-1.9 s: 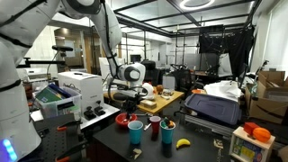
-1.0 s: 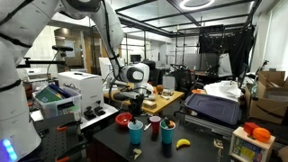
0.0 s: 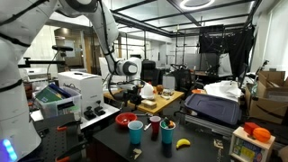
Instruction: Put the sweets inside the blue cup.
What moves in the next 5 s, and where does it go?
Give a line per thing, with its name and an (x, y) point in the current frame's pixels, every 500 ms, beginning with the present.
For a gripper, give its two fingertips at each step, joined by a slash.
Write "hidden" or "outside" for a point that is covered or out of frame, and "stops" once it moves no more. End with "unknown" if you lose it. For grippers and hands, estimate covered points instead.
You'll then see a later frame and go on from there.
gripper: (136, 110)/(127, 107) (133, 108)/(124, 106) (134, 111)/(125, 108) (134, 113)/(126, 109) (132, 115)/(127, 111) (131, 117)/(126, 113) (128, 118)/(124, 113) (127, 119)/(122, 114) (128, 119)/(123, 114) stops

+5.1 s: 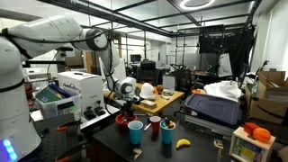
gripper: (129, 121)/(123, 117) (129, 122)/(123, 118) (129, 122)/(123, 118) (132, 122)/(125, 119) (132, 122)/(126, 119) (133, 121)/(126, 119) (133, 120)/(126, 118) (132, 121)/(125, 119) (131, 122)/(125, 119) (131, 123)/(126, 121) (130, 123)/(128, 122)

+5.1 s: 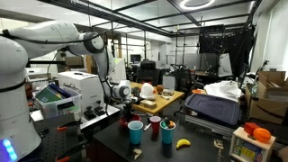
small wrapped sweet: (127, 122) (127, 121) (125, 114) (127, 108) (132, 109) (133, 113) (133, 116) (134, 119) (134, 122) hidden hidden
gripper: (130, 123)/(128, 122) (130, 123)/(129, 122) (126, 114)/(125, 114) (129, 109)/(127, 108) (134, 109)/(133, 108) (134, 113)/(133, 112) (133, 121)/(133, 119) (134, 123)/(133, 121) (134, 122)/(134, 121) (136, 119)/(135, 115) (141, 109)/(139, 104)

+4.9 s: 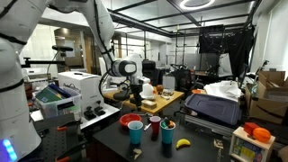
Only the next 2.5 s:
gripper: (140, 111)/(138, 106) (144, 103)/(140, 98) (143, 92)/(138, 89) (142, 83)/(137, 80) (141, 75)/(135, 72) (139, 74)/(132, 71)

